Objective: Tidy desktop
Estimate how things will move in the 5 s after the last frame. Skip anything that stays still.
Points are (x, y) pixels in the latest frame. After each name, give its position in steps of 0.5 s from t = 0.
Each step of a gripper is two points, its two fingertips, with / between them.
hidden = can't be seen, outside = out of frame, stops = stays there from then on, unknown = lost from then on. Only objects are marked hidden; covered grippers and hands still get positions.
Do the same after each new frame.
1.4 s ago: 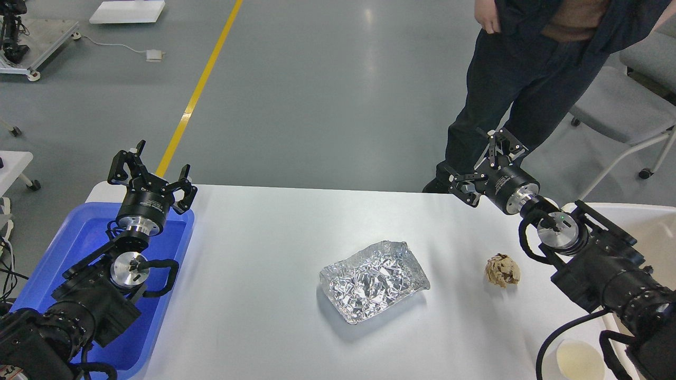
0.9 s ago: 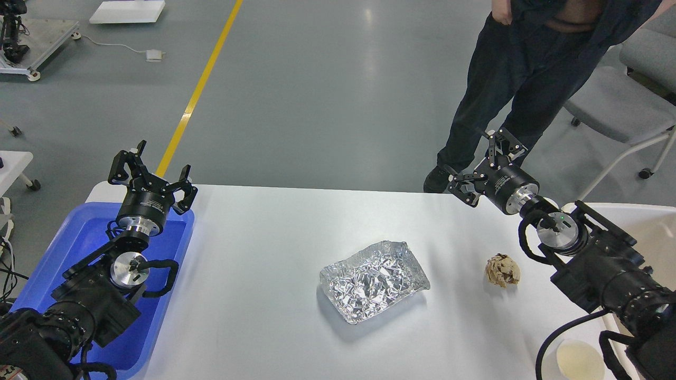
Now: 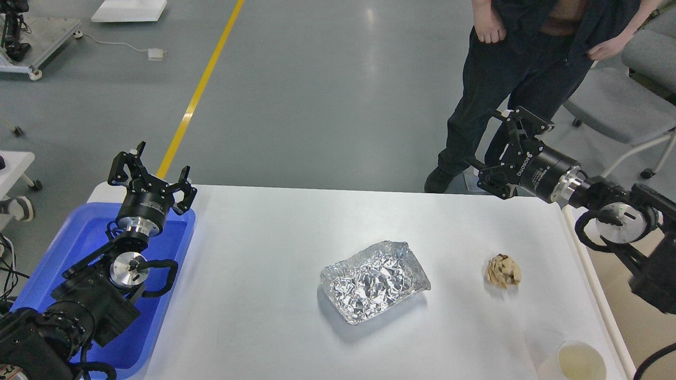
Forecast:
white paper cup: (573, 362) (573, 362) (573, 362) (573, 362) (573, 362) (572, 361) (571, 361) (576, 364) (593, 344) (637, 281) (666, 219)
robot's right gripper: (477, 105)/(460, 149) (520, 165)/(532, 200) (574, 238)/(604, 261) (588, 303)/(625, 317) (585, 335)/(624, 343) (574, 351)/(612, 353) (575, 347)/(599, 347) (588, 354)/(588, 354) (600, 343)/(600, 343) (643, 283)/(643, 283) outside

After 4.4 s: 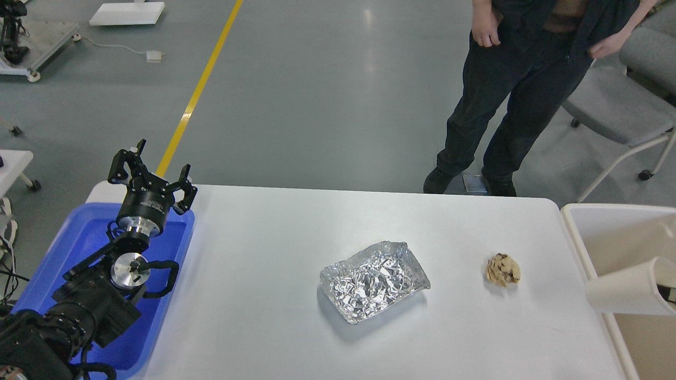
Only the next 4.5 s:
white paper cup: (634, 288) (665, 222) (670, 208) (664, 229) (654, 260) (646, 288) hidden hidden hidden hidden
robot's right gripper: (637, 291)/(637, 291) outside outside outside outside outside/(675, 286) outside outside/(659, 250) (612, 133)/(573, 162) (511, 108)/(472, 133)

